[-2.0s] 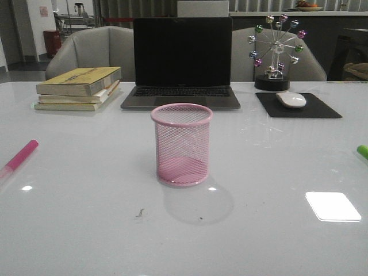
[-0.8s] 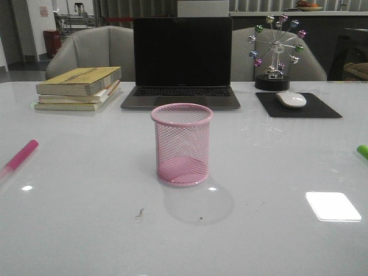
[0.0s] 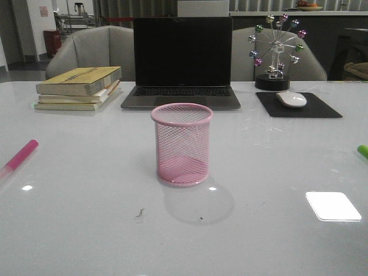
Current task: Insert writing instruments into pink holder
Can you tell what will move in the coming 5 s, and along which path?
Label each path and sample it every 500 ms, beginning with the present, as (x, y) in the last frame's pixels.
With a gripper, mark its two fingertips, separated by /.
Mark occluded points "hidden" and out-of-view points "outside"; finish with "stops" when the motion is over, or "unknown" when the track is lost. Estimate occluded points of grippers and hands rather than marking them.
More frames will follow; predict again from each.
green highlighter pen: (365, 152) (365, 152) (365, 152) (365, 152) hidden hidden (289, 58) (186, 57) (178, 106) (178, 133) (178, 134)
robot's right gripper: outside outside outside outside (367, 167)/outside (360, 141)/outside (272, 28)/(290, 27) (172, 13)/(191, 12) (164, 83)/(182, 79) (170, 50)/(199, 48) (316, 39)/(350, 38)

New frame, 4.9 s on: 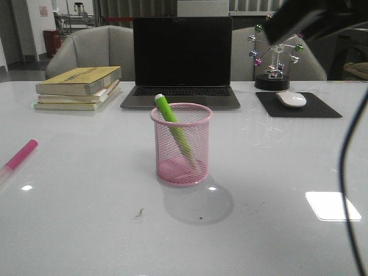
pink highlighter pen: (17, 161) (17, 161) (17, 161) (17, 161) (17, 161) (17, 161) (16, 162) (24, 124) (33, 83) (109, 37) (174, 59)
robot's left gripper: outside outside outside outside/(12, 121) (11, 141)/(49, 142) (16, 152)/(52, 152) (22, 154)/(43, 154) (26, 155)/(37, 155) (42, 84)/(52, 85) outside (191, 36)/(204, 37)
robot's right gripper: (278, 35)/(310, 35) outside outside stops

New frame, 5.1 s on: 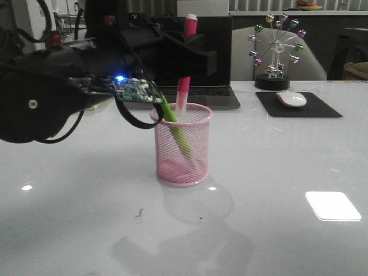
pink highlighter pen: (186, 67) (186, 115) (188, 135) stops
robot's left gripper: (193, 49)/(205, 50) (188, 63)/(213, 65) (182, 41)/(210, 45) outside outside outside outside outside outside outside outside

